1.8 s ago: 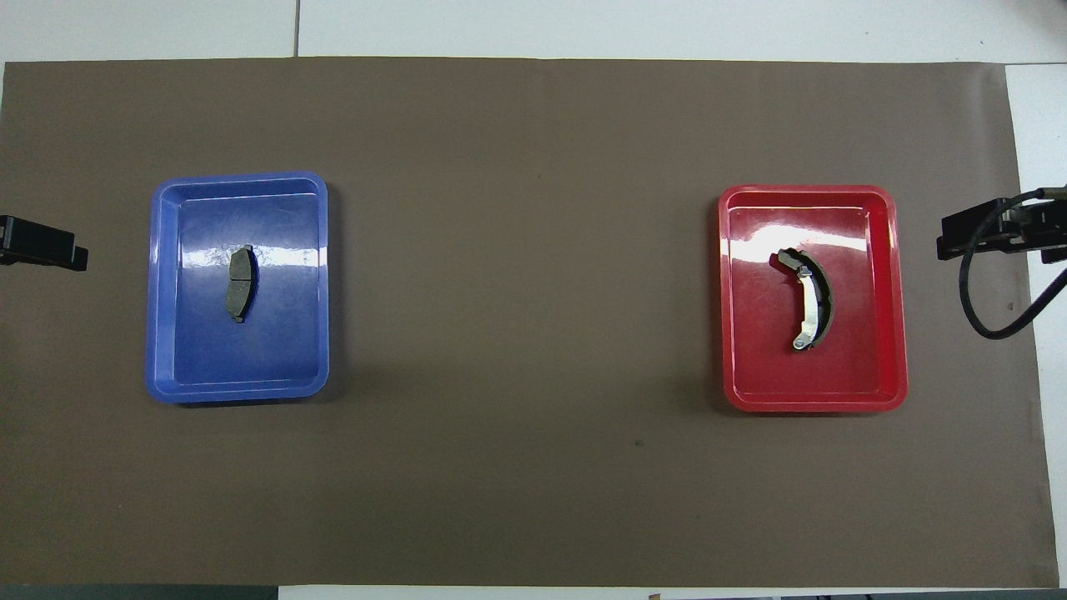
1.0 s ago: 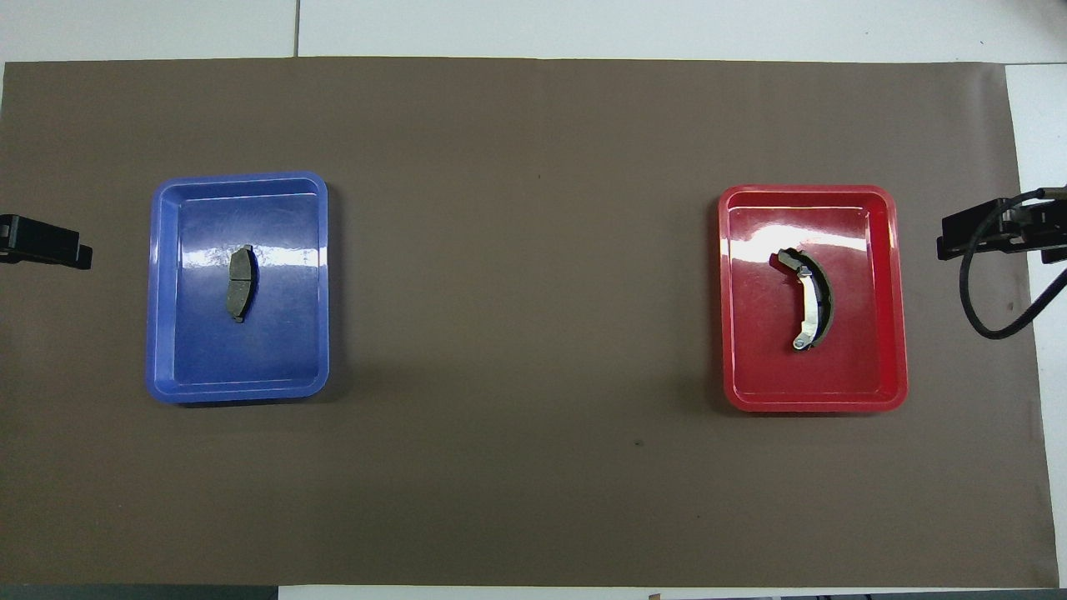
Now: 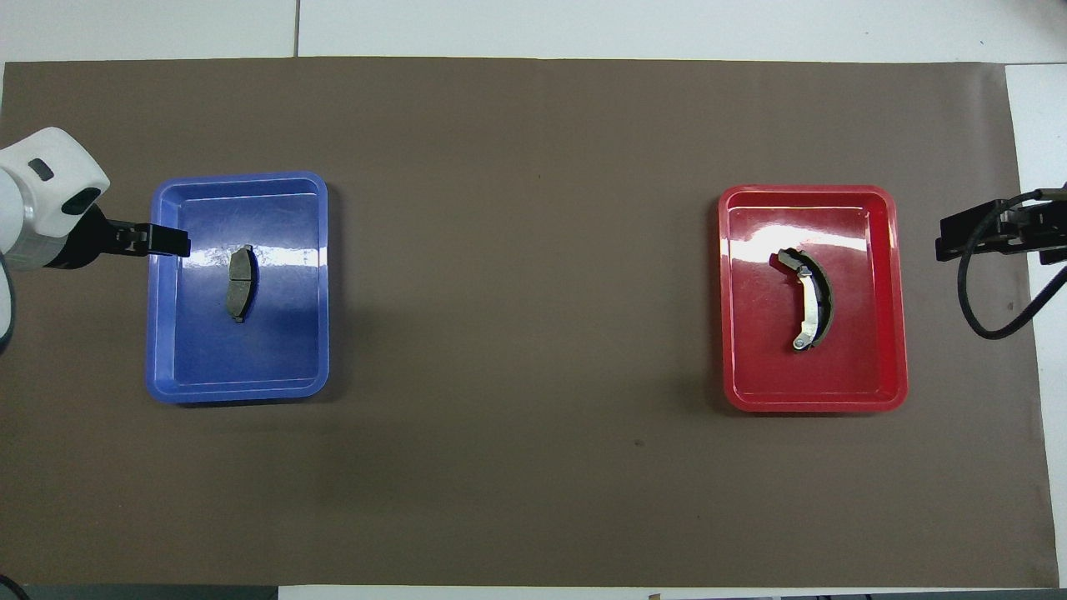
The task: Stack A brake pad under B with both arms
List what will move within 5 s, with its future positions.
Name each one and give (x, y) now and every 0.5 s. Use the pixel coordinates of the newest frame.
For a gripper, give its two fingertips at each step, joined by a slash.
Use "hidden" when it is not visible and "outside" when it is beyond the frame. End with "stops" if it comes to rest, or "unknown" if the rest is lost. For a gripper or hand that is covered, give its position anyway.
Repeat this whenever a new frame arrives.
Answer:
small dark flat brake pad: (242, 283) (242, 283) (242, 283) (238, 285) (323, 274) (433, 258) hidden hidden (523, 270) stops
curved silver and black brake shoe: (809, 298) (809, 298) (809, 298) (809, 298) (809, 298) (809, 298) (805, 300) (815, 285) (782, 260) (656, 261) hidden
robot's left gripper: (176, 242)/(103, 239) (240, 261)/(178, 258) (254, 275)/(198, 272) (243, 277)/(219, 276) (299, 256)/(273, 253) (444, 244)/(418, 246) (522, 257)/(498, 258) (545, 263)/(494, 265) (448, 219)/(387, 228) (266, 206)/(196, 213) (128, 207)/(44, 215)
robot's right gripper: (1045, 251)/(947, 248) (958, 257)/(878, 254) (872, 275)/(808, 276) (847, 281)/(788, 286) (838, 290)/(783, 295) (830, 293)/(787, 298) (820, 295)/(793, 298) (831, 279)/(804, 283) (801, 254)/(771, 256) (666, 260)/(637, 260) (578, 274)/(550, 271)

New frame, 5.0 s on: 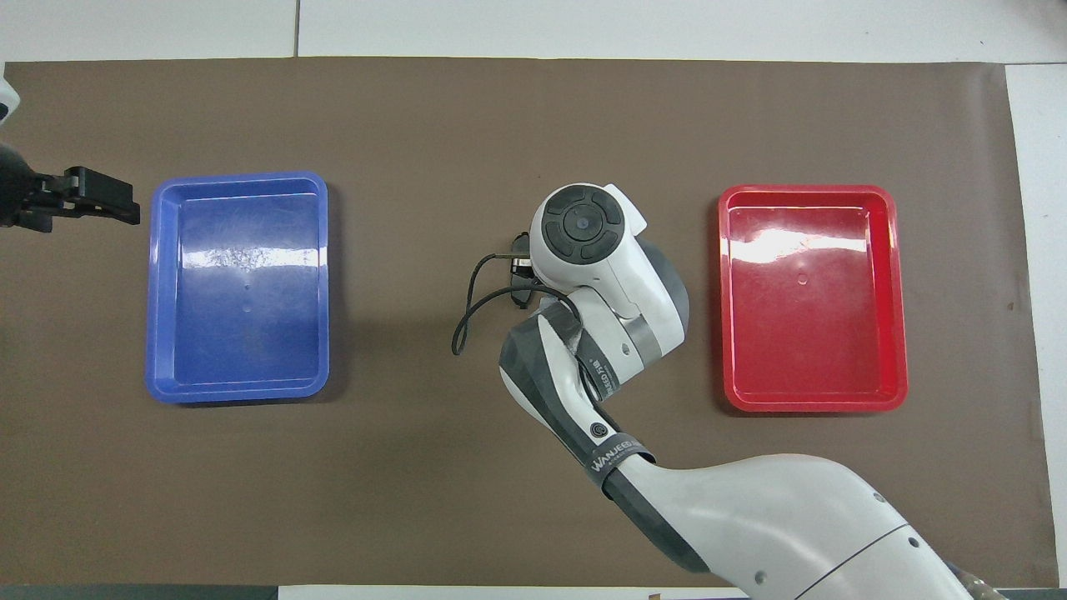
robot's left gripper: (118, 211)/(33, 219) (52, 244)/outside (33, 257)/outside stops
robot's right gripper: (574, 273)/(547, 271) (559, 273)/(532, 271) (555, 272)/(529, 271) (551, 270)/(525, 269) (548, 272)/(521, 271) (548, 271)/(522, 270) (548, 271)/(522, 270) (554, 270)/(519, 268) (577, 252)/(518, 246) (723, 195)/(655, 182) (879, 206)/(801, 195)

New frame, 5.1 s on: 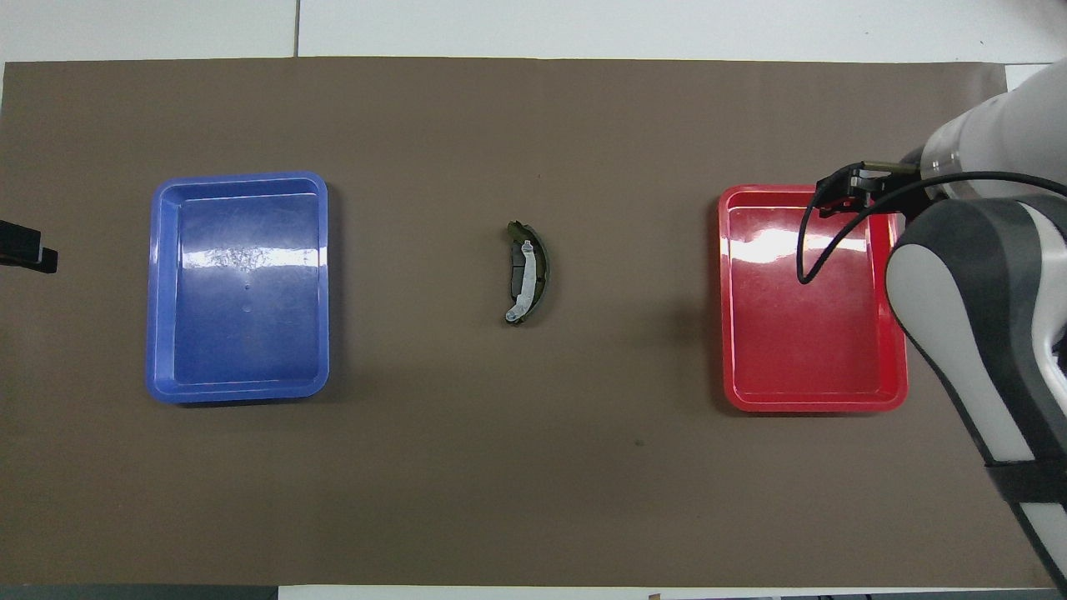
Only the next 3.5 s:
robot's right gripper: (906, 217)/(827, 206) (988, 257)/(900, 244) (1042, 261)/(945, 250) (1055, 270)/(959, 257) (1050, 268)/(953, 256) stops

